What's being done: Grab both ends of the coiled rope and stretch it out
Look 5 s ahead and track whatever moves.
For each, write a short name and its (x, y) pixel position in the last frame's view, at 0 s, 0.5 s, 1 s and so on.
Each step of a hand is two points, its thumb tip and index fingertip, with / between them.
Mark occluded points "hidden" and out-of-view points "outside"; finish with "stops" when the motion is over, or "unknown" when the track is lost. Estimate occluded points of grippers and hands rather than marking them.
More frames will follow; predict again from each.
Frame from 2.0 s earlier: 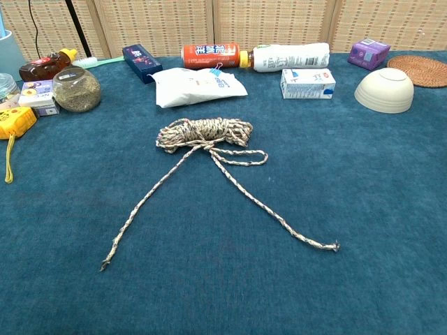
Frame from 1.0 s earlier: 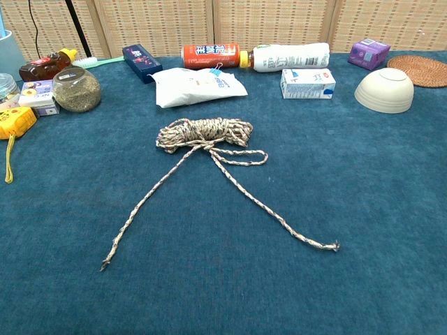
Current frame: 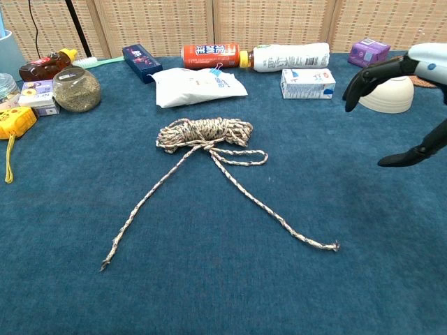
right robot hand: (379, 163)/(348, 110) (330, 195)/(292, 147) (305, 218)/(261, 168) (283, 242)/(238, 182) (291, 244)/(249, 185) (308, 224)/(269, 166) (335, 182)/(302, 133) (347, 169)/(325, 135) (328, 175)/(318, 160) (323, 182)/(317, 169) (321, 184)/(316, 173)

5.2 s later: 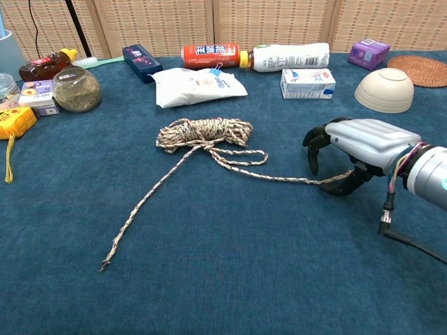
left robot hand: outside outside outside outside outside outside outside (23, 148)/(36, 131) (74, 187)/(95, 176) (102, 199)/(119, 190) (122, 204)/(135, 197)
right robot hand: (320, 185)/(315, 174) (321, 185)/(317, 177) (321, 185)/(318, 181) (320, 185)/(317, 180) (319, 184)/(317, 180) (318, 178)/(316, 174) (317, 172)/(314, 168) (318, 171)/(316, 167) (321, 173)/(319, 169) (323, 174)/(321, 170) (326, 175)/(324, 171)

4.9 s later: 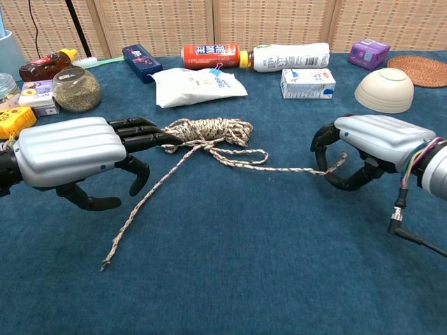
left robot hand: (119, 202)/(133, 195) (132, 209)/(143, 204) (140, 211)/(147, 210) (137, 211)/(145, 210) (130, 211)/(141, 207) (131, 214)/(140, 210) (137, 213)/(146, 209) (138, 212)/(145, 210) (136, 210)/(142, 209) (136, 209)/(141, 209) (136, 204)/(140, 205)

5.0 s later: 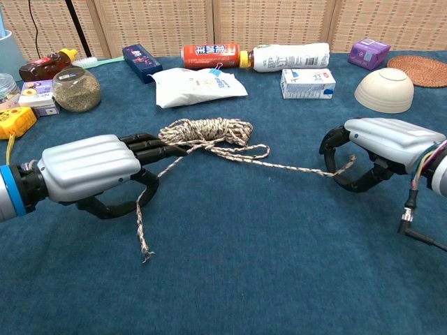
coiled beige rope: (211, 142) (210, 140) (212, 138) (226, 145) (237, 125) (206, 124) (190, 108) (173, 129) (173, 130) (175, 132) (177, 135)
left robot hand: (136, 204)/(140, 205) (126, 188)/(131, 188) (74, 138)/(79, 136) (0, 85)/(6, 83) outside outside outside outside (0, 32)/(2, 27) (52, 57)/(70, 20) (85, 83)/(119, 9)
right robot hand: (334, 177)/(332, 172) (335, 170)/(333, 166) (362, 139)/(360, 135) (408, 111)/(406, 106) (437, 103)/(435, 99) (446, 101)/(446, 96) outside outside (420, 75)/(417, 70) (386, 80)/(371, 63) (368, 86)/(342, 47)

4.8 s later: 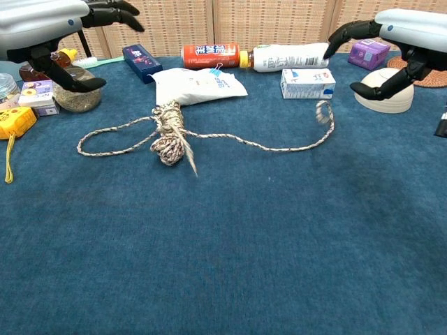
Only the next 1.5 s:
left robot hand: (105, 82)/(138, 13) (56, 84)/(91, 2) outside outside
right robot hand: (351, 86)/(325, 57) (392, 85)/(367, 31) outside outside

